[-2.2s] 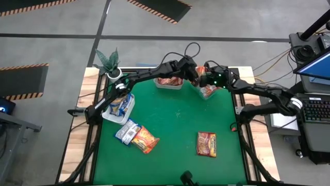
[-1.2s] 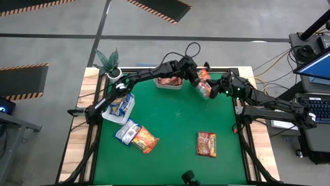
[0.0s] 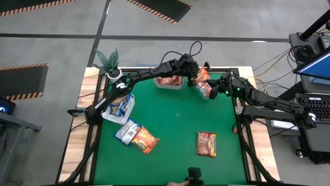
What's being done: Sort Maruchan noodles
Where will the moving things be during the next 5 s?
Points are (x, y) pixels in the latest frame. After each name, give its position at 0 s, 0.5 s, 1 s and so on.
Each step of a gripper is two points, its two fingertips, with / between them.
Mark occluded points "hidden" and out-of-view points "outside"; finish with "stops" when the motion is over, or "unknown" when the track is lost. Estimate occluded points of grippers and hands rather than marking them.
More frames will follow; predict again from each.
robot's left gripper: (198, 72)/(198, 72) (186, 75)/(186, 75) (176, 98)/(176, 98) (154, 112)/(154, 112) (139, 127)/(140, 128) (139, 138)/(139, 140) (133, 134)/(135, 138) (129, 134)/(132, 139) (122, 139)/(127, 144) stops
robot's right gripper: (206, 80)/(206, 80) (206, 81)/(206, 81) (205, 83)/(205, 83) (204, 83)/(204, 83) (204, 74)/(204, 74) (200, 71)/(200, 71) (192, 70)/(192, 70) (190, 70)/(190, 70) stops

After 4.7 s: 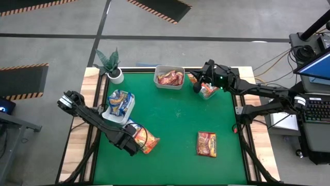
blue and white noodle packet: (128, 132) (128, 132) (130, 132) (136, 130) (139, 125) (140, 127) (140, 127) (140, 126) stops
orange noodle packet: (145, 139) (146, 140) (149, 141) (155, 140) (158, 139) stops
robot's left gripper: (123, 138)/(128, 143) (124, 139)/(129, 143) (128, 142)/(129, 143) (139, 136)/(139, 136) (141, 126)/(141, 126) (134, 134)/(135, 137) (131, 130)/(132, 138) (132, 131)/(133, 134) (139, 122)/(139, 122) (135, 126)/(135, 128) (134, 129)/(135, 137)
robot's right gripper: (190, 71)/(190, 71) (190, 72)/(190, 72) (190, 72)/(190, 72) (187, 76)/(187, 76) (182, 86)/(182, 86) (179, 89)/(179, 89) (179, 89)/(179, 89) (179, 89)/(179, 89) (172, 97)/(172, 93) (158, 108)/(158, 101) (155, 111)/(154, 104)

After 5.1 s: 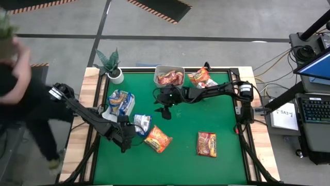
blue and white noodle packet: (142, 125) (144, 123) (146, 120) (147, 115) (146, 114) (145, 114) (144, 111) (143, 110) stops
robot's left gripper: (134, 128)/(134, 136) (137, 125)/(138, 130) (140, 124)/(140, 124) (142, 115)/(142, 115) (145, 114)/(145, 114) (147, 113)/(147, 113) (149, 115)/(149, 115) (136, 111)/(140, 118) (139, 110)/(144, 117) (141, 109)/(144, 114) (142, 110)/(142, 110)
robot's right gripper: (154, 110)/(154, 104) (154, 116)/(153, 110) (153, 125)/(151, 118) (153, 122)/(152, 115) (152, 118)/(152, 110) (150, 117)/(150, 113) (151, 111)/(151, 111) (146, 104)/(146, 104) (146, 104)/(146, 104) (146, 104)/(146, 104) (149, 104)/(150, 99)

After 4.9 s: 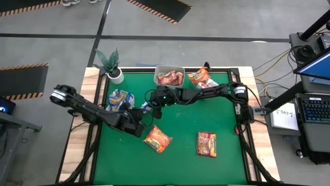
blue and white noodle packet: (144, 109) (135, 107) (127, 105) (119, 103) (123, 101) (121, 100) stops
dark red noodle packet: (207, 144) (207, 144) (207, 144) (207, 144) (207, 144) (207, 144) (207, 144) (207, 144) (207, 144) (207, 144) (197, 122)
robot's left gripper: (142, 111)/(143, 111) (140, 103)/(140, 103) (119, 99)/(119, 99) (113, 107)/(113, 107) (110, 108)/(111, 108) (111, 109)/(112, 110) (112, 113)/(114, 115) (126, 99)/(129, 105) (137, 101)/(138, 108) (151, 106)/(151, 113) (154, 102)/(154, 109)
robot's right gripper: (147, 105)/(148, 101) (159, 99)/(160, 93) (167, 97)/(169, 91) (167, 98)/(169, 93) (166, 98)/(168, 92) (166, 98)/(168, 92) (167, 98)/(169, 93) (170, 111)/(171, 105) (181, 123)/(183, 118) (206, 142)/(208, 139) (201, 138)/(201, 138)

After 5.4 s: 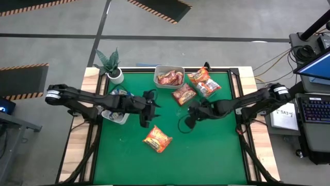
dark red noodle packet: (184, 94) (184, 94) (183, 94) (183, 94) (179, 99) (172, 107) (173, 107) (174, 106) (174, 106) (172, 107) (170, 106)
robot's left gripper: (161, 108)/(160, 114) (169, 97)/(170, 101) (171, 97)/(172, 100) (170, 98)/(171, 101) (171, 98)/(171, 101) (165, 105)/(165, 108) (166, 109)/(166, 111) stops
robot's right gripper: (188, 113)/(188, 113) (185, 96)/(185, 96) (177, 100)/(177, 100) (176, 99)/(176, 99) (177, 105)/(177, 105) (178, 105)/(178, 105) (181, 103)/(183, 102) (183, 109)/(190, 105) (177, 107)/(184, 105) (170, 108)/(174, 106) (172, 107)/(172, 106)

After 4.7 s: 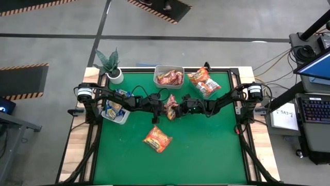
dark red noodle packet: (171, 107) (169, 106) (165, 102) (160, 87) (162, 80) (165, 75) stops
robot's left gripper: (166, 109)/(166, 112) (163, 107)/(163, 110) (157, 97)/(157, 99) (149, 86)/(150, 89) (147, 84)/(148, 87) (147, 84)/(148, 87) (147, 84)/(148, 87) (150, 88)/(151, 90) (153, 116)/(152, 119) (149, 140)/(148, 142) (148, 141)/(147, 143)
robot's right gripper: (171, 107)/(173, 106) (171, 106)/(172, 106) (168, 102)/(168, 102) (162, 88)/(162, 87) (167, 72)/(168, 71) (167, 73)/(167, 73) (165, 76)/(168, 75) (172, 78)/(176, 75) (173, 113)/(174, 110) (179, 137)/(180, 134) (169, 141)/(173, 136)

